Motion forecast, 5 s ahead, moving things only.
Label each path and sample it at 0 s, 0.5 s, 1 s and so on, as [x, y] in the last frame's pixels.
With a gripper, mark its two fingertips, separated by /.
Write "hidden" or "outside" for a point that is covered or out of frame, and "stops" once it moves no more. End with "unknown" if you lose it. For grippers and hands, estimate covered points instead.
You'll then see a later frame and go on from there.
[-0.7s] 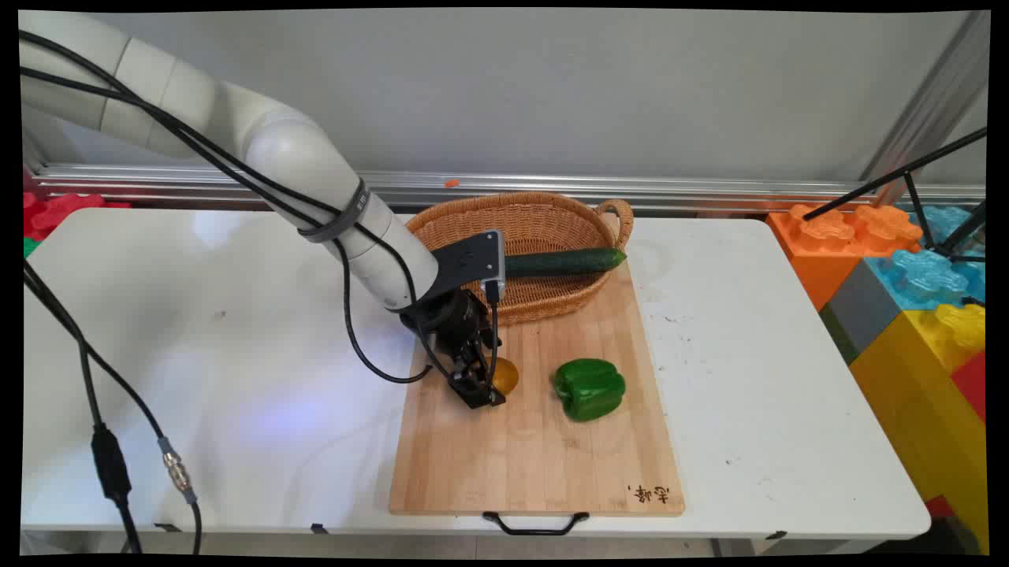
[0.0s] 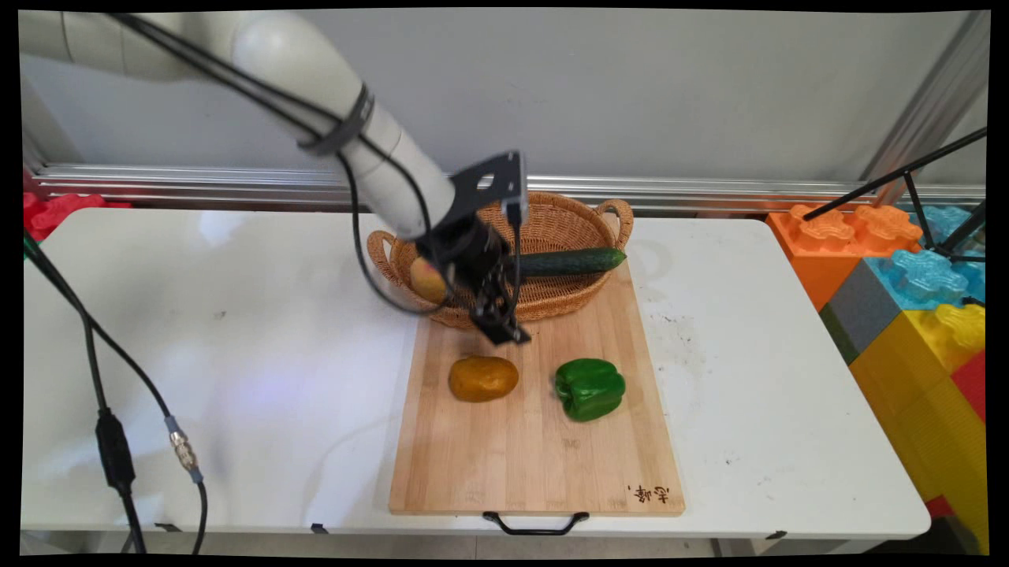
dark green cucumber: [531, 263] [531, 263] [531, 263] [531, 263] [535, 254] [541, 237] [547, 220] [544, 259] [538, 318] [532, 377] [527, 409]
robot gripper: [522, 339]/[515, 288] [518, 279]/[518, 229] [520, 267]/[522, 218] [525, 278]/[527, 230] [533, 273]/[535, 230] [545, 254]/[546, 219] [557, 235]/[557, 208] [556, 275]/[556, 248] [551, 336]/[551, 306] [546, 398]/[546, 365] [540, 429]/[541, 397]

